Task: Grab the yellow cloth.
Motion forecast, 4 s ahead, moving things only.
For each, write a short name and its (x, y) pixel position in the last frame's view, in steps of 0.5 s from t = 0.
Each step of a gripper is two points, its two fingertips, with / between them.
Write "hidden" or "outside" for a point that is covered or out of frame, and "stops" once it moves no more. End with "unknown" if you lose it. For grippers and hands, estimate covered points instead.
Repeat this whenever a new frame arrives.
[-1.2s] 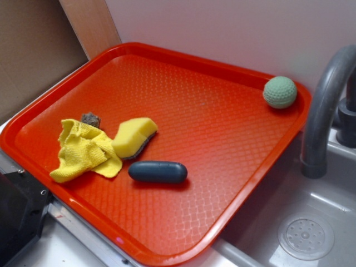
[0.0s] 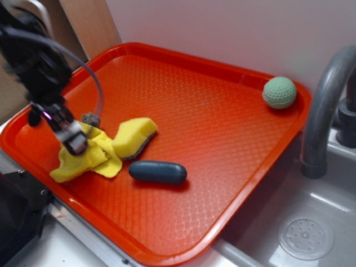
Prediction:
yellow cloth: (85, 152) (89, 158) (88, 157) (88, 157) (88, 158) (89, 159) (89, 160) (87, 158) (73, 134)
yellow sponge with dark scouring pad: (135, 138) (137, 140) (137, 139) (137, 139) (138, 139) (138, 139) (138, 139) (137, 138) (131, 128)
small brown rock: (90, 123) hidden (90, 124) (90, 124) (92, 123) (97, 119) (100, 117) stops
robot's right gripper: (64, 122)/(80, 142) (94, 148)/(109, 166) (58, 105)/(66, 112) (18, 13)/(27, 15) (54, 84)/(64, 102) (77, 128)/(89, 152) (99, 142)/(106, 168) (96, 142)/(101, 156) (84, 130)/(88, 138)

